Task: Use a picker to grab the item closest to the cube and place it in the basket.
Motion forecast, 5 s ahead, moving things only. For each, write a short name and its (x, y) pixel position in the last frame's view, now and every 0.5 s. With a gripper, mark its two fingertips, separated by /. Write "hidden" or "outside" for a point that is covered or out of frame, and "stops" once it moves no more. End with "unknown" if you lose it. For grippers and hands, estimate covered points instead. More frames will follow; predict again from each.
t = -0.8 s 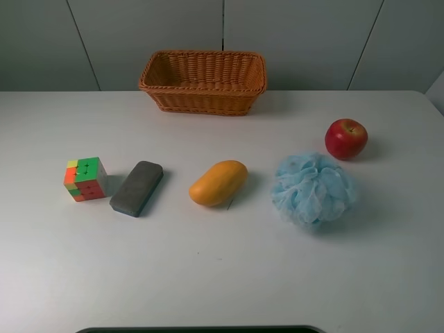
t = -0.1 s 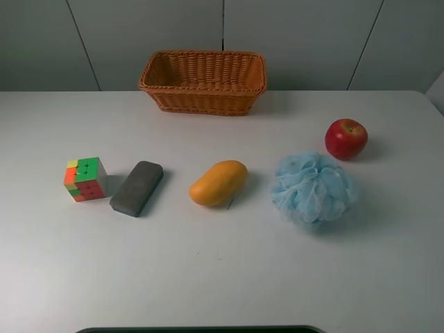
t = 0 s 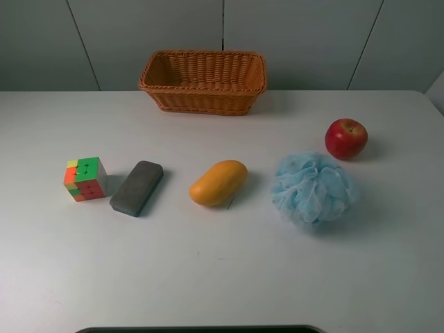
dark gray eraser: (137, 189) (137, 189) (137, 189) (137, 189) (137, 189) (137, 189) (138, 189) (164, 86) (178, 61) (187, 64) (195, 67)
black robot gripper: outside outside (64, 98)/(115, 102) (91, 139)/(137, 145) (119, 180)/(160, 188) (121, 184)/(157, 193) (124, 184)/(155, 192) (150, 81)/(181, 85) (164, 56)/(194, 59) (173, 60)/(200, 63) (182, 63)/(207, 67)

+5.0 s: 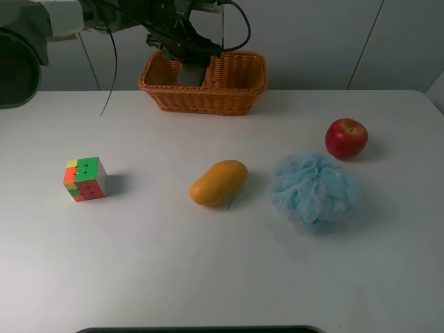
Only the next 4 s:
dark gray eraser: (195, 67) (201, 83) stops

